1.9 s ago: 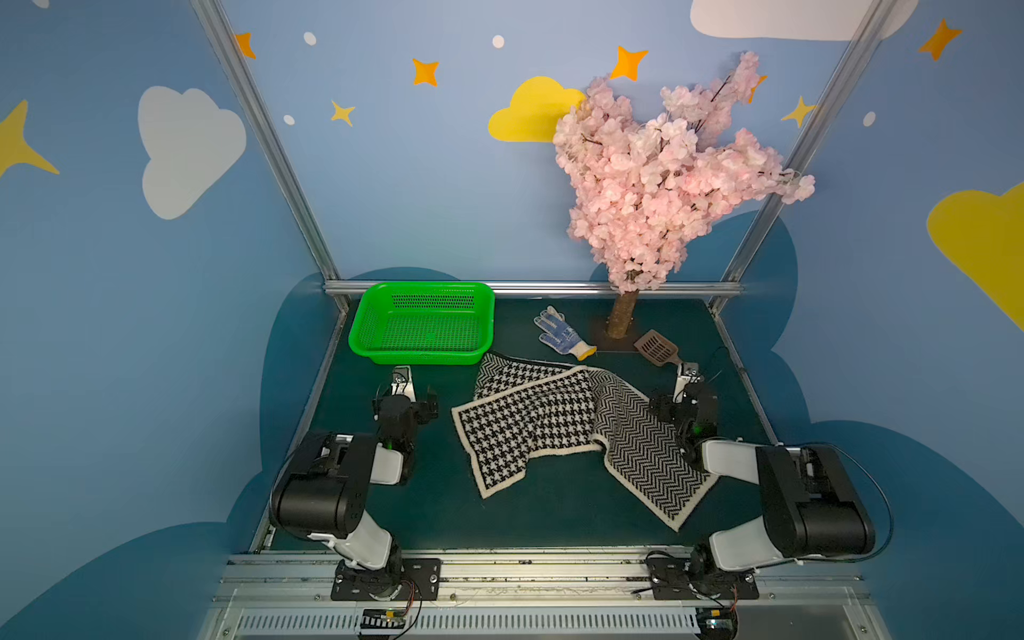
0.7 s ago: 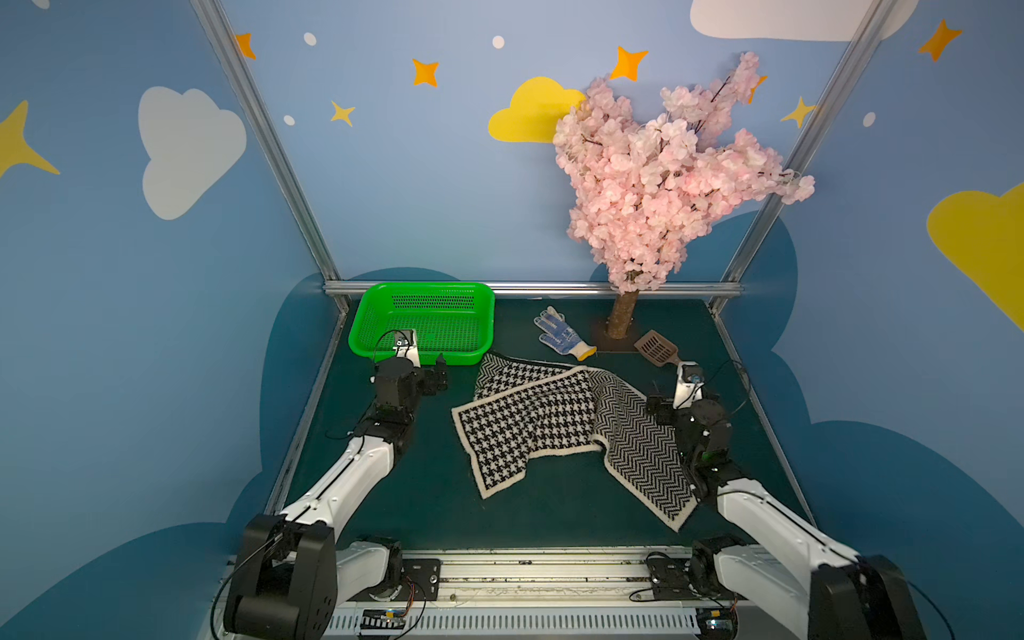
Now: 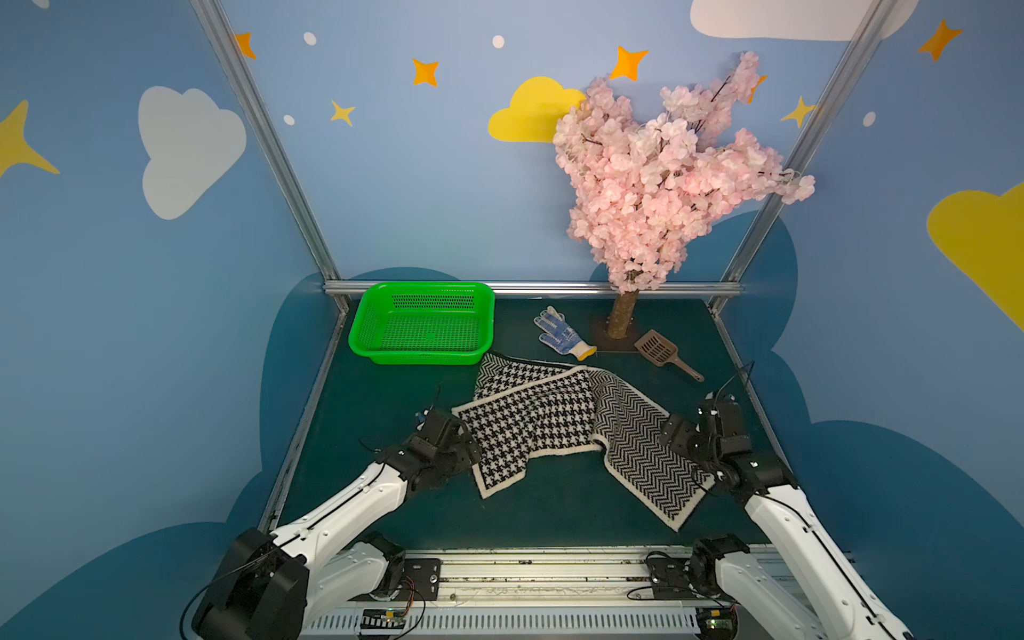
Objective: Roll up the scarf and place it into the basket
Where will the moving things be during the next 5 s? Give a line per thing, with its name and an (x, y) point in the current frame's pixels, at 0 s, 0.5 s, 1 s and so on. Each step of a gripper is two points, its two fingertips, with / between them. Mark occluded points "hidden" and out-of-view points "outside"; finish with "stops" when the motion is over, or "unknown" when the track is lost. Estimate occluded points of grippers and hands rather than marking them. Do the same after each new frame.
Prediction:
black and white patterned scarf: (581, 429) (581, 429) (581, 429) (578, 427) (574, 428) (561, 425) (559, 430) (570, 430) (588, 433) (566, 432) (561, 434)
left gripper: (470, 438)/(478, 458) (473, 443)/(481, 459) (475, 451)/(478, 458) (462, 443)/(465, 450) (441, 434)/(444, 440) (416, 418)/(418, 424) (377, 404)/(379, 410) (349, 396)/(353, 403) (349, 376)/(364, 388) (526, 376)/(530, 398) (646, 389)/(648, 411)
right gripper: (666, 426)/(672, 445) (673, 451)/(683, 469) (669, 469)/(680, 485) (669, 466)/(677, 475) (670, 460)/(678, 468) (699, 446)/(703, 453) (770, 412)/(772, 420) (813, 369)/(815, 377) (831, 323)/(832, 331) (762, 294)/(763, 302) (740, 291)/(741, 299)

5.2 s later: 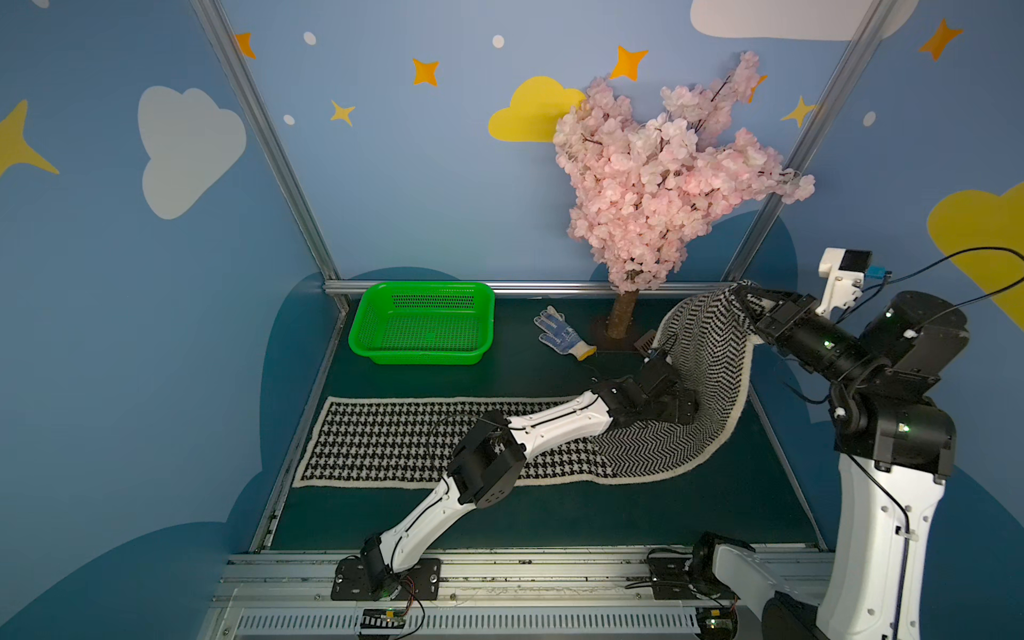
black and white patterned scarf: (558, 435) (576, 437) (579, 437) (550, 439) (531, 438) (513, 438) (505, 435) (501, 438) stops
left gripper: (694, 394)/(696, 416) (734, 405)/(734, 427) (692, 410)/(689, 427) (570, 362)/(573, 381) (479, 350)/(486, 372) (417, 367)/(432, 389) (413, 371)/(428, 393) (410, 376)/(427, 396) (398, 378)/(415, 400) (381, 379)/(398, 403) (379, 378)/(397, 401)
right gripper: (731, 290)/(733, 298) (763, 272)/(765, 280) (776, 269)/(777, 277) (691, 290)/(693, 298) (591, 308)/(593, 316) (518, 322)/(519, 330) (491, 307)/(493, 315) (466, 337)/(468, 345) (451, 360)/(452, 368) (442, 374)/(443, 382) (437, 380)/(439, 388)

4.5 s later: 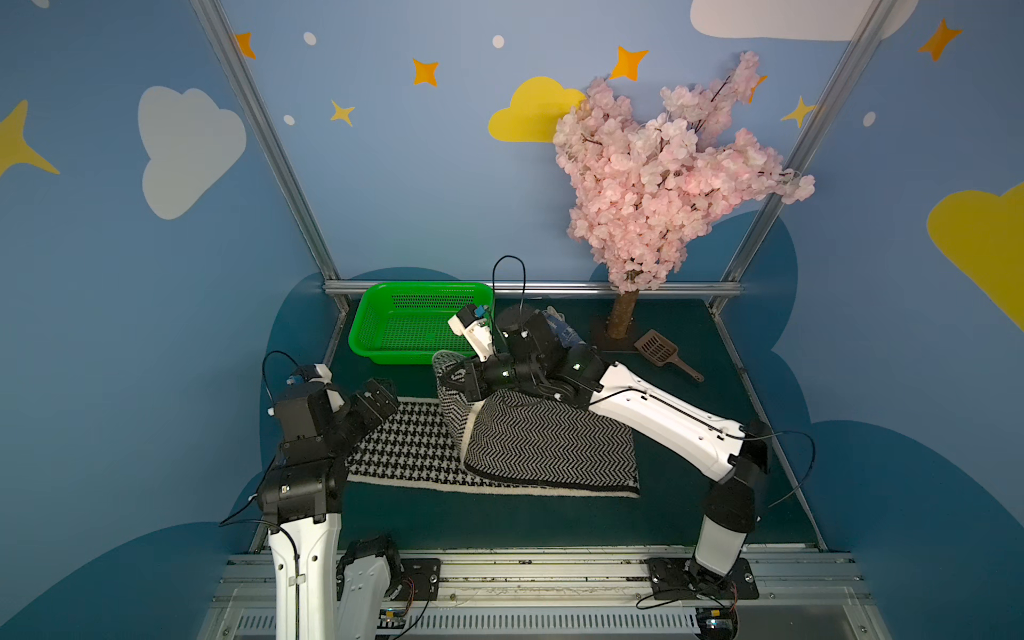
right gripper: (442, 374)/(443, 382) (437, 380)/(439, 388) (433, 385)/(436, 393) (424, 388)/(427, 396) (406, 397)/(409, 405) (389, 417)/(392, 425) (381, 425)/(386, 436) (411, 404)/(416, 420) (501, 372)/(503, 390) (615, 417)/(612, 437) (626, 417)/(623, 431)

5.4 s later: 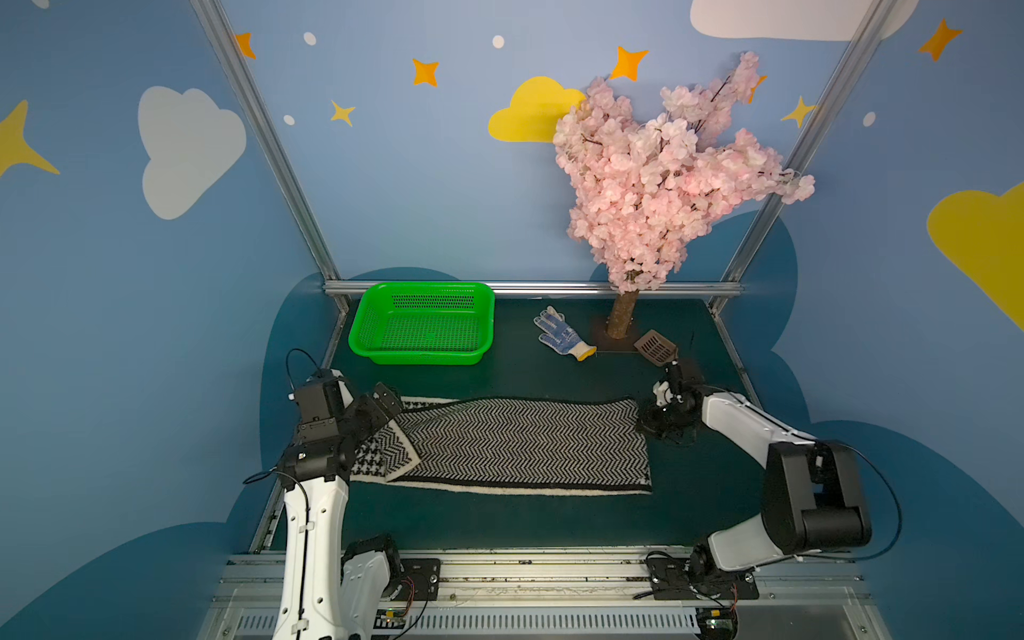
black and white patterned scarf: (502, 445) (554, 435) stops
left gripper: (382, 384)/(403, 408) (407, 386)/(422, 408) (417, 396)/(429, 412) (427, 406)/(435, 417) (431, 398)/(439, 412) (433, 386)/(443, 405) (484, 400)/(479, 428) (544, 422)/(514, 454) (531, 437)/(506, 459) (515, 449)/(504, 458) (484, 455)/(475, 461)
right gripper: (640, 421)/(640, 427) (676, 400)/(676, 407) (674, 404)/(674, 411) (672, 409)/(672, 415) (673, 412)/(673, 418) stops

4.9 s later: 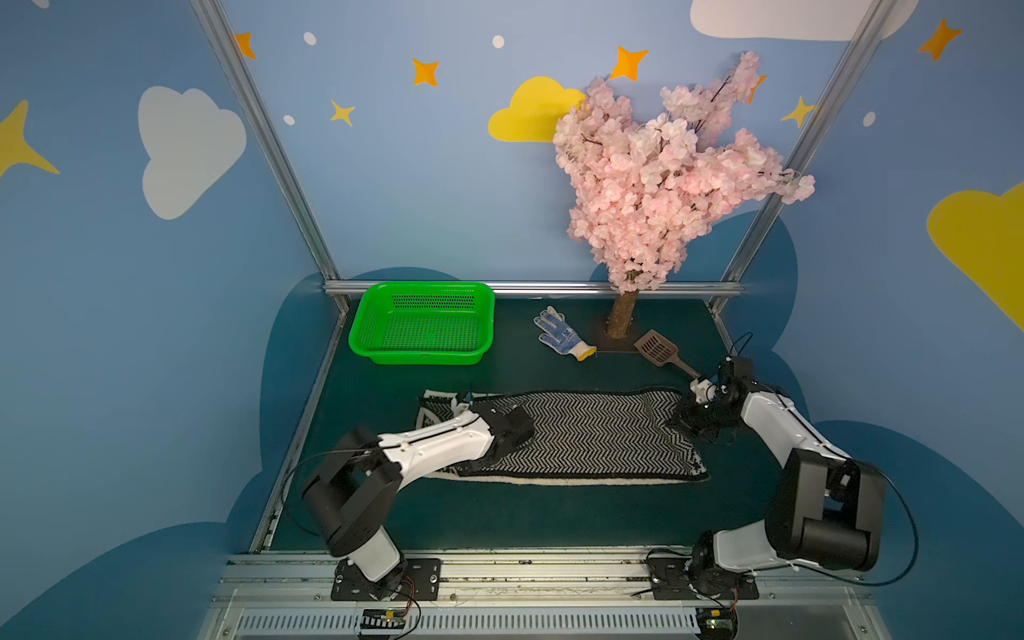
black and white patterned scarf: (557, 435) (554, 437) (554, 438) (554, 438) (555, 437) (572, 444) stops
left gripper: (491, 458)/(483, 461) (456, 445)/(442, 462) (442, 410)/(427, 429) (440, 414)/(430, 427) (432, 410)/(426, 418) (439, 422)/(431, 438) (453, 419)/(443, 437) (452, 414)/(443, 427) (451, 411)/(444, 419) stops
right gripper: (669, 418)/(669, 424) (670, 415)/(670, 422) (670, 414)/(670, 421) (672, 414)/(672, 421) (678, 418)/(678, 424) (700, 412)/(700, 418) stops

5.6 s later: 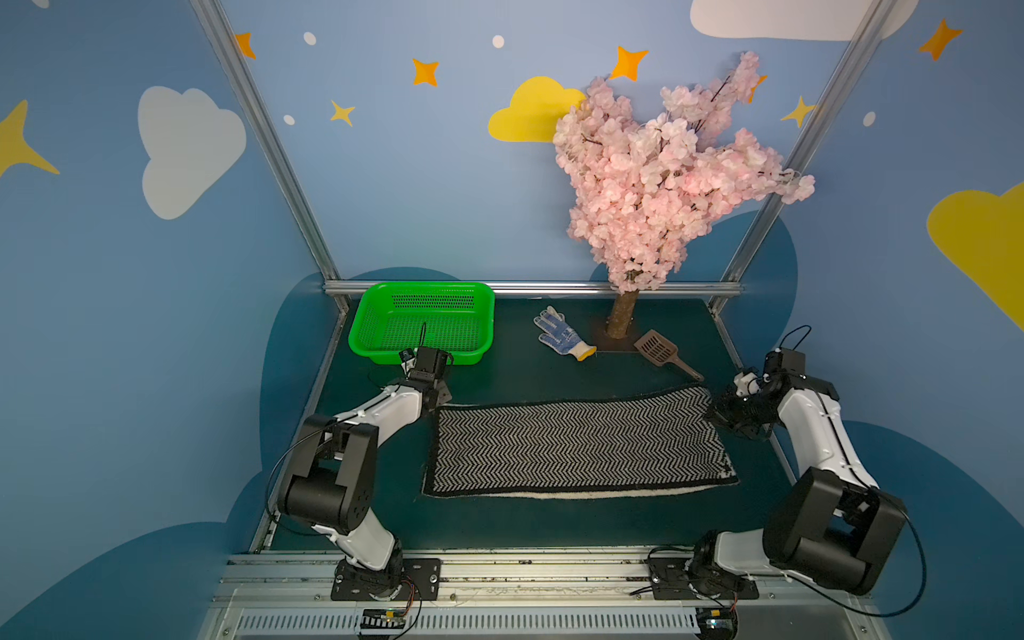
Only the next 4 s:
black and white patterned scarf: (578, 445) (603, 429) (622, 418) (617, 425) (599, 429) (587, 432) (578, 434) (566, 434) (556, 434)
left gripper: (448, 397)/(438, 408) (542, 407)/(535, 420) (621, 414)/(616, 430) (617, 409)/(613, 426) (538, 389)/(538, 409) (510, 394)/(512, 416) (500, 404)/(504, 425) (492, 414)/(497, 434) (488, 422)/(493, 441)
right gripper: (707, 410)/(707, 416) (706, 378)/(707, 385) (699, 356)/(700, 362) (662, 366)/(663, 372) (611, 380)/(612, 386) (564, 390)/(566, 397) (538, 398)/(540, 405) (522, 397)/(524, 403) (498, 402)/(499, 408)

